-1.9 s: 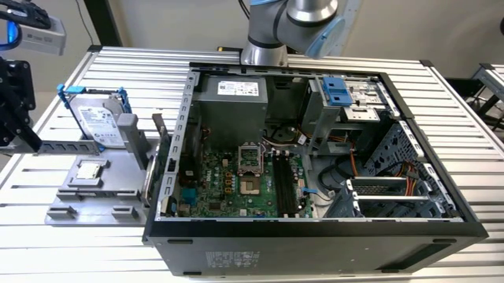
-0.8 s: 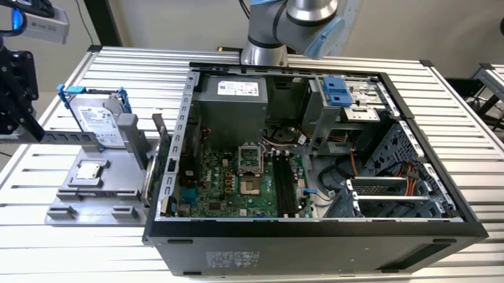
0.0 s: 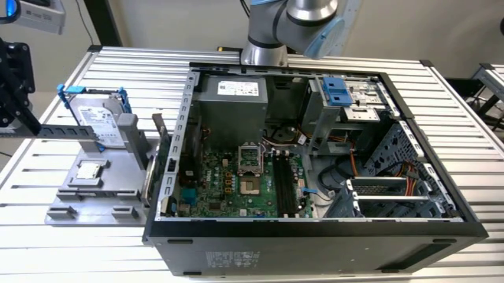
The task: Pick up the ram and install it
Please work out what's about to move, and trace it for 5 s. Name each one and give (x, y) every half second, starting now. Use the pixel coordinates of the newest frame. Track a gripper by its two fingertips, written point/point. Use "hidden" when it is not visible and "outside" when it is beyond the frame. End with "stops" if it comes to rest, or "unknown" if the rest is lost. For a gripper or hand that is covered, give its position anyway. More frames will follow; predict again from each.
RAM stick: (42, 132) (44, 132) (45, 132) (47, 132) (49, 132) (57, 132) (65, 132) (75, 132) (81, 132) (89, 132) (96, 132)
gripper: (32, 132)/(32, 132) (32, 132)/(32, 132) (32, 132)/(32, 132) (32, 132)/(32, 132) (38, 132)/(38, 132) (46, 132)/(46, 132) (55, 132)/(55, 132) (62, 132)/(62, 132) (70, 132)/(70, 132) (78, 132)/(78, 132) (86, 132)/(86, 132)

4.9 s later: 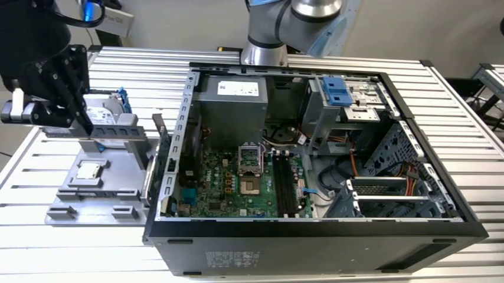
RAM stick: (94, 132) (101, 132) (108, 132) (116, 132) (122, 132) (127, 132) (132, 132) (138, 132) (145, 132) (149, 132) (155, 132)
gripper: (84, 132)/(84, 132) (92, 132)/(92, 132) (99, 133)/(99, 133) (105, 133)/(105, 133) (111, 133)/(111, 133) (117, 133)/(117, 133) (123, 133)/(123, 133) (129, 133)/(129, 133) (136, 133)/(136, 133) (141, 133)/(141, 133) (147, 133)/(147, 133)

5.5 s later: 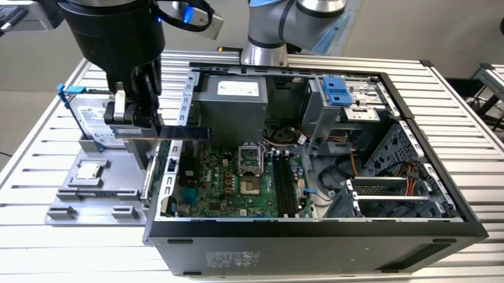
RAM stick: (161, 132) (168, 132) (174, 132) (180, 132) (186, 132) (192, 132) (198, 132) (204, 132) (209, 132) (214, 132) (219, 132)
gripper: (153, 133)/(153, 133) (159, 133)/(159, 133) (165, 133)/(165, 133) (172, 133)/(172, 133) (178, 133)/(178, 133) (184, 133)/(184, 133) (190, 133)/(190, 133) (196, 133)/(196, 133) (201, 133)/(201, 133) (206, 133)/(206, 133) (212, 133)/(212, 133)

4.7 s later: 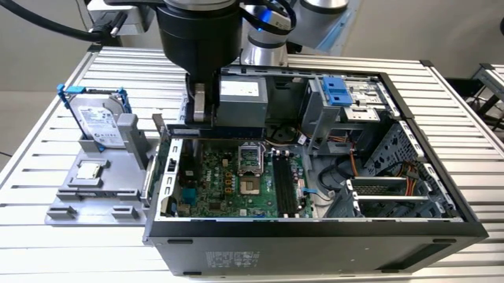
RAM stick: (216, 132) (221, 132) (228, 132) (236, 132) (245, 132) (253, 132) (263, 132) (267, 132) (269, 132) (272, 131) (279, 132)
gripper: (208, 133)/(208, 133) (214, 133)/(214, 133) (221, 133)/(221, 133) (228, 133)/(228, 133) (237, 133)/(237, 133) (247, 133)/(247, 133) (256, 132)/(256, 132) (262, 132)/(262, 132) (263, 132)/(263, 132) (264, 132)/(264, 132) (270, 132)/(270, 132)

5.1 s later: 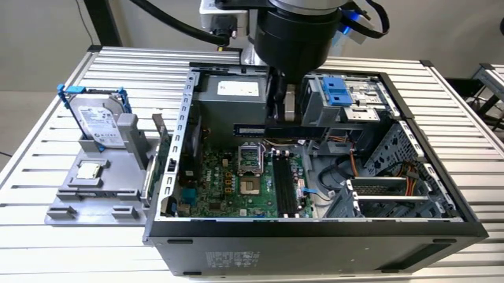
RAM stick: (280, 132) (288, 132) (296, 132) (305, 131) (313, 130) (321, 129) (324, 128) (325, 127) (325, 127) (324, 123) (323, 119)
gripper: (272, 132)/(272, 132) (280, 132)/(280, 132) (287, 132)/(287, 132) (296, 132)/(296, 132) (303, 131)/(303, 131) (311, 130)/(311, 130) (315, 128)/(315, 128) (315, 128)/(315, 128) (315, 127)/(315, 127) (313, 122)/(313, 122) (312, 116)/(312, 116)

